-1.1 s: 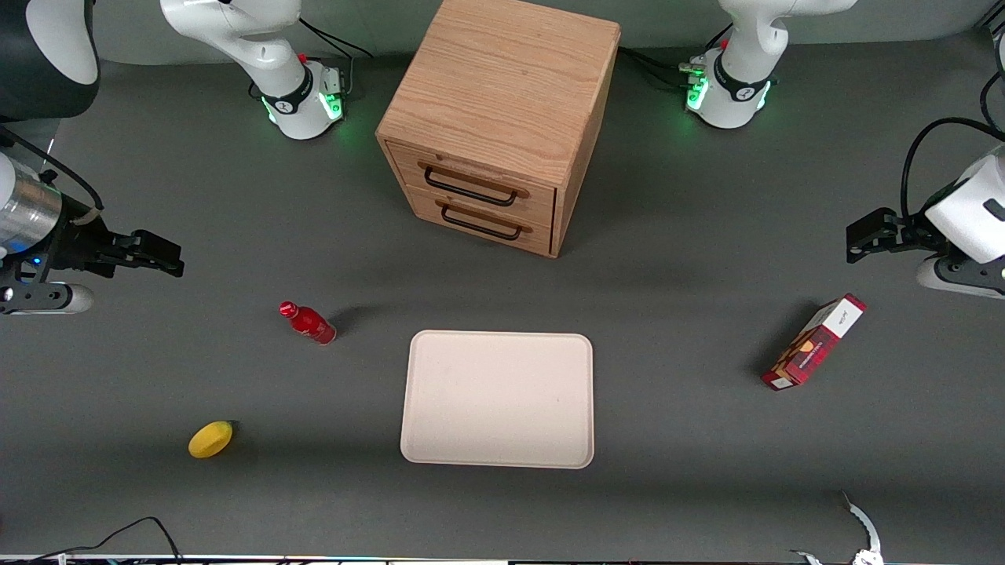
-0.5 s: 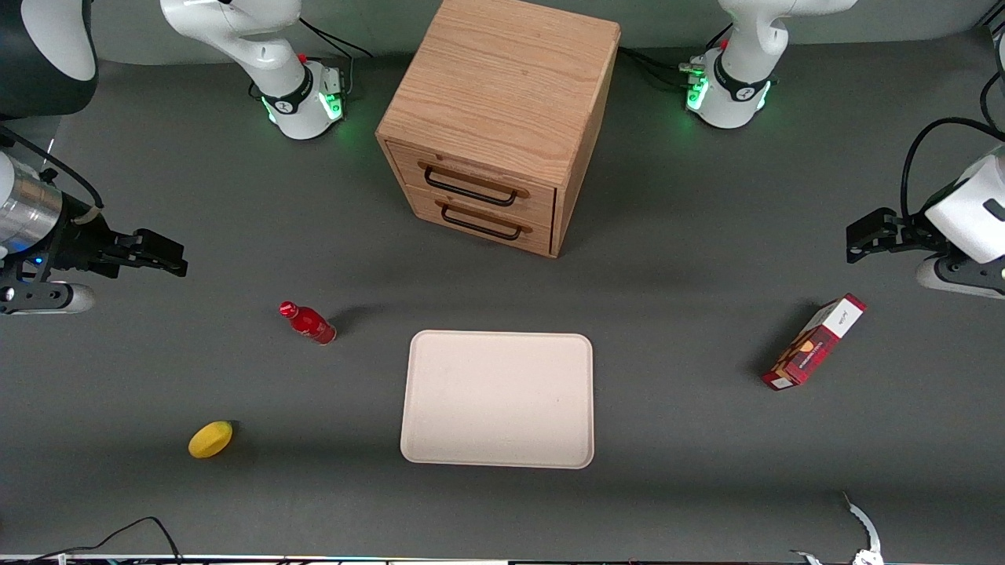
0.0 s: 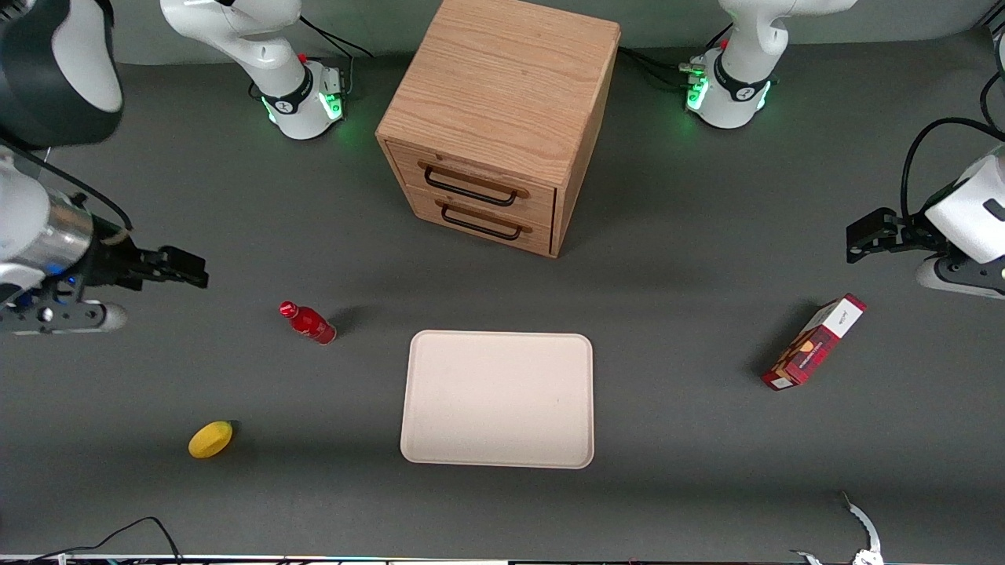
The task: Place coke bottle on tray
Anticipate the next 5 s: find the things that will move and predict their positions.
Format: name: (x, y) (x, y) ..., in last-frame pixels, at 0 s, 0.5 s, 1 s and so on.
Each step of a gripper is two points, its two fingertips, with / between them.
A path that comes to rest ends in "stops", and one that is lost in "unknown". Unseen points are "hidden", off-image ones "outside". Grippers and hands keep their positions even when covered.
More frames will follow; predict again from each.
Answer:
red coke bottle: (308, 322) (308, 322) (308, 322) (308, 322) (308, 322) (303, 320) (263, 302) (222, 284) (315, 323) (396, 381) (403, 394)
gripper: (143, 284)/(203, 281) (213, 324)/(265, 320) (252, 322)/(300, 317) (267, 317)/(311, 311) (277, 314)/(304, 311) (282, 314)/(298, 312) (217, 290)/(236, 288) (183, 267)/(204, 265) (290, 312)/(310, 310) (372, 373)/(390, 370) (386, 400)/(402, 397)

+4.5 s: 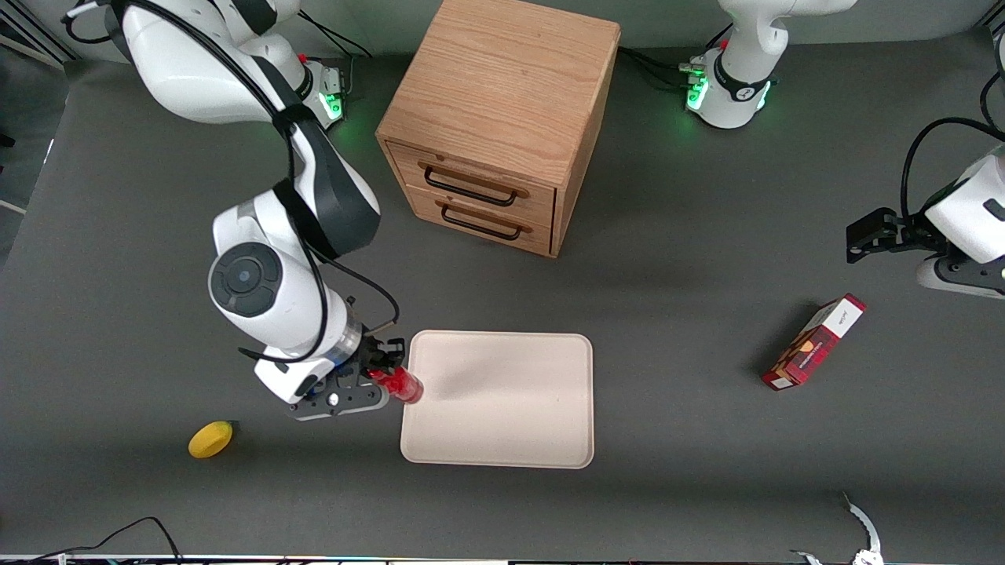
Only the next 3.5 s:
red coke bottle: (396, 381) (403, 394) (410, 406) (417, 418) stops
gripper: (372, 373)/(390, 370) (386, 400)/(402, 397) (393, 409)/(409, 406) (393, 408)/(414, 405) (378, 410)/(424, 402) (336, 404)/(388, 397) (237, 341)/(295, 333) (148, 270)/(209, 264)

